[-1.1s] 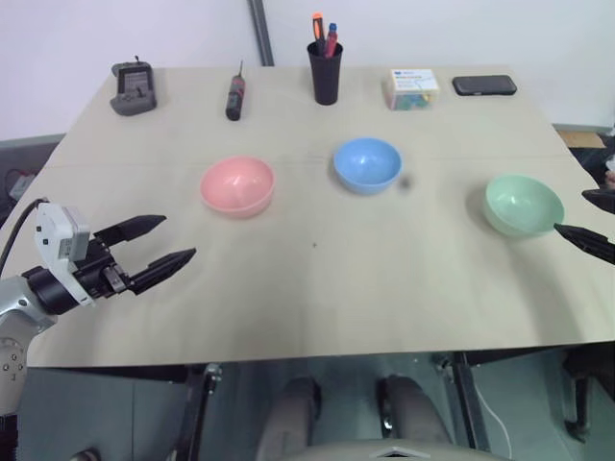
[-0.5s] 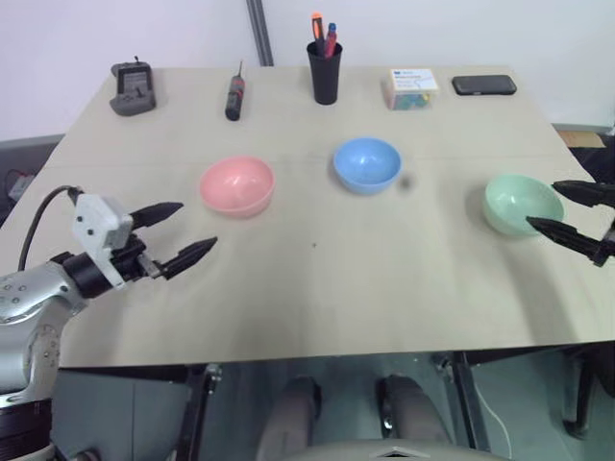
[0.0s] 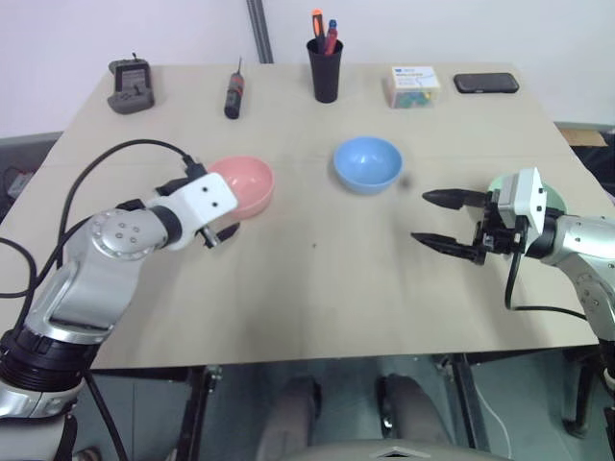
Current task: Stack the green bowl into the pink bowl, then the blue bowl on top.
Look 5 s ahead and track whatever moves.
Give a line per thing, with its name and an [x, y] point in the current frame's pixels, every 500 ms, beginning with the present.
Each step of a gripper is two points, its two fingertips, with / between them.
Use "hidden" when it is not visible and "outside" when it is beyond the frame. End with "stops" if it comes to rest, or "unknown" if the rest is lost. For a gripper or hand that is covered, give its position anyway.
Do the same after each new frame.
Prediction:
pink bowl: [237, 186] [234, 185] [319, 218] [322, 229] [325, 231] [325, 231] [325, 231] [322, 232] [311, 235] stops
green bowl: [526, 206] [526, 206] [526, 206] [525, 205] [503, 204] [402, 202] [322, 205] [321, 227] [310, 230] stops
blue bowl: [368, 165] [368, 165] [368, 165] [368, 165] [368, 165] [368, 165] [368, 165] [365, 165] [355, 162] [361, 155] [322, 167]
left gripper: [211, 179]/[240, 224] [240, 200]/[255, 215] [318, 248]/[325, 256] [315, 230]/[325, 262] [302, 207]/[317, 259] [262, 208]/[282, 253] [232, 210]/[256, 250] [239, 213]/[264, 255] [235, 221]/[261, 263] [231, 222]/[259, 263] [232, 226]/[260, 264]
right gripper: [422, 195]/[410, 233] [420, 200]/[407, 239] [447, 203]/[428, 240] [473, 203]/[452, 228] [481, 204]/[459, 219] [386, 216]/[373, 231] [322, 209]/[314, 231] [367, 148]/[354, 193] [360, 167]/[357, 198] [356, 186]/[351, 196] [342, 187]/[331, 206]

